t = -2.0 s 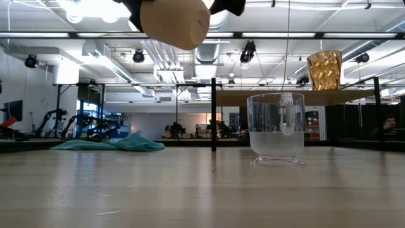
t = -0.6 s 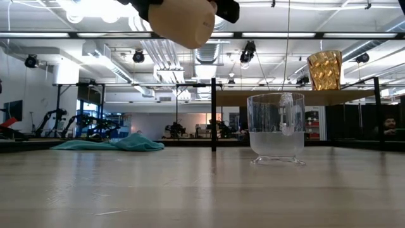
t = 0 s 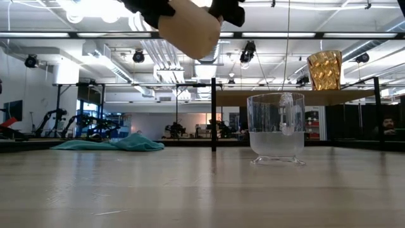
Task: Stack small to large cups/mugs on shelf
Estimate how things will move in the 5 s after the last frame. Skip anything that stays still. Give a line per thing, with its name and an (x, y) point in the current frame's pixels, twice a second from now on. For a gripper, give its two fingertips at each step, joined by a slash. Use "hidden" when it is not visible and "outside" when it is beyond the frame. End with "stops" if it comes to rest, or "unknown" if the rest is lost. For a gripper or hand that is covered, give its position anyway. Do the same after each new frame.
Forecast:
beige ceramic mug: (189, 27) (213, 35) (240, 27) (259, 42) (261, 54) (264, 65) (262, 68) (257, 67) (259, 67) (258, 67) (252, 61)
robot's left gripper: (170, 11)/(170, 11) (199, 23)/(199, 23) (227, 21)/(227, 21) (248, 34)/(248, 34) (245, 41)/(245, 41) (248, 43)/(248, 43) (252, 40)/(252, 40) (250, 44)/(250, 44) (248, 46)/(248, 46) (247, 47)/(247, 47) (238, 48)/(238, 48)
robot's right gripper: (210, 24)/(211, 27) (227, 31)/(227, 33) (253, 22)/(254, 23) (270, 41)/(271, 41) (272, 54)/(273, 55) (277, 65)/(279, 66) (273, 65)/(274, 65) (274, 70)/(275, 70) (279, 69)/(280, 69) (279, 72)/(279, 72) (271, 66)/(272, 66)

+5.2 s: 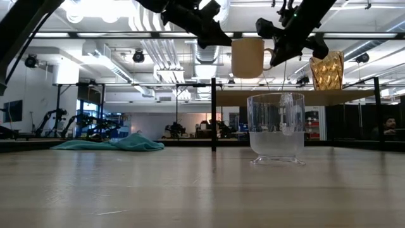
beige ceramic mug: (249, 58) (251, 68) (263, 73) (263, 73) (263, 73) (265, 74) (264, 75) stops
robot's left gripper: (233, 44)/(233, 44) (228, 46)/(228, 46) (227, 47)/(227, 47) (227, 48)/(227, 48) (227, 48)/(227, 48) (227, 50)/(227, 50) (227, 51)/(227, 51) (225, 51)/(225, 51) (221, 53)/(221, 53) (237, 52)/(237, 52) (235, 60)/(235, 60)
robot's right gripper: (271, 64)/(272, 64) (274, 73)/(275, 73) (287, 76)/(288, 76) (288, 77)/(289, 77) (288, 76)/(289, 76) (289, 78)/(291, 78) (280, 79)/(287, 80) (280, 77)/(287, 78) (282, 58)/(288, 60) (263, 29)/(268, 34) (241, 31)/(245, 36)

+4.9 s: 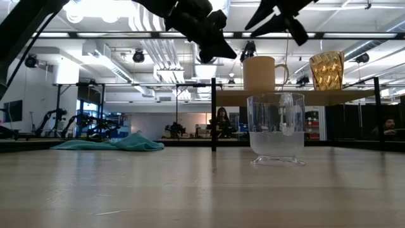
beige ceramic mug: (261, 75) (261, 75) (261, 75) (266, 74) (272, 76) (278, 77) stops
robot's left gripper: (235, 57)/(235, 57) (237, 66)/(237, 66) (241, 62)/(241, 62) (245, 67)/(245, 67) (249, 62)/(249, 62) (248, 62)/(248, 62) (241, 59)/(241, 59) (214, 29)/(214, 29) (210, 28)/(210, 28) (214, 32)/(214, 32) (213, 24)/(213, 24)
robot's right gripper: (246, 30)/(250, 35) (237, 46)/(241, 50) (240, 50)/(244, 53) (246, 59)/(251, 61) (257, 64)/(262, 65) (271, 64)/(276, 65) (261, 57)/(265, 60) (272, 29)/(276, 36) (293, 54)/(296, 59) (294, 66)/(299, 71) (298, 62)/(304, 68)

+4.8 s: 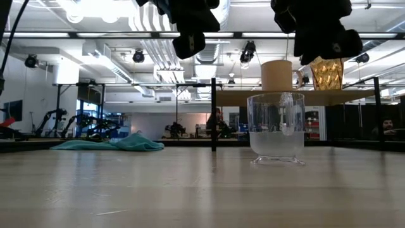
clear footed mug: (277, 128) (277, 128) (273, 128) (269, 128) (266, 128) (269, 95) (272, 62) (262, 39) (246, 42) (248, 42) (257, 33)
robot's left gripper: (213, 28)/(213, 28) (213, 23)/(213, 23) (213, 22)/(213, 22) (211, 22)/(211, 22) (211, 22)/(211, 22) (211, 22)/(211, 22) (208, 15)/(208, 15) outside (219, 18)/(219, 18) (217, 29)/(217, 29) (219, 20)/(219, 20)
robot's right gripper: (297, 58)/(302, 64) (297, 72)/(305, 78) (283, 93)/(293, 98) (283, 102)/(294, 107) (278, 106)/(286, 110) (284, 117)/(284, 117) (276, 83)/(276, 84) (267, 31)/(267, 31) (254, 45)/(254, 45) (250, 46)/(250, 46) (270, 24)/(270, 24)

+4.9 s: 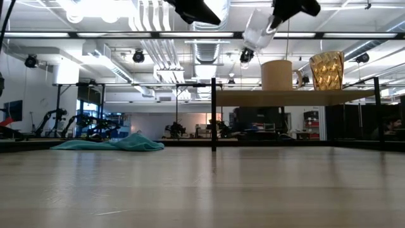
clear footed mug: (259, 31) (250, 39) (243, 46) (241, 54) (241, 61) (245, 64) (244, 69) (242, 73) (246, 73) (245, 77) (240, 79)
robot's left gripper: (218, 23)/(218, 23) (216, 22)/(216, 22) (210, 27)/(210, 27) (209, 30)/(209, 30) (209, 32)/(209, 32) (209, 32)/(209, 32) (209, 32)/(209, 32) stops
robot's right gripper: (271, 29)/(271, 30) (255, 33)/(255, 33) (250, 46)/(250, 46) (248, 48)/(248, 48) (247, 58)/(247, 58) (247, 59)/(247, 59) (240, 58)/(240, 58) (242, 71)/(242, 71) (243, 68)/(243, 68) (243, 76)/(243, 76) (240, 69)/(239, 70)

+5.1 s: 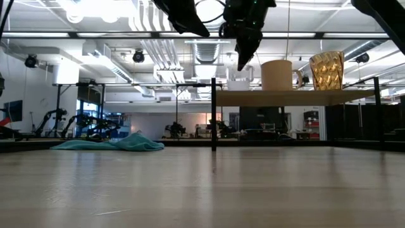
robot's left gripper: (208, 35)/(208, 35) (208, 36)/(208, 36) (207, 37)/(207, 37) (201, 39)/(201, 39) (188, 26)/(188, 26) (184, 19)/(184, 19) stops
robot's right gripper: (240, 69)/(239, 70) (239, 70)/(239, 70) (241, 45)/(241, 47) (236, 35)/(237, 36) (235, 37)/(235, 37) (233, 58)/(233, 58) (240, 67)/(240, 67) (243, 68)/(243, 68) (250, 69)/(250, 69) (255, 69)/(255, 69) (258, 70)/(258, 70)

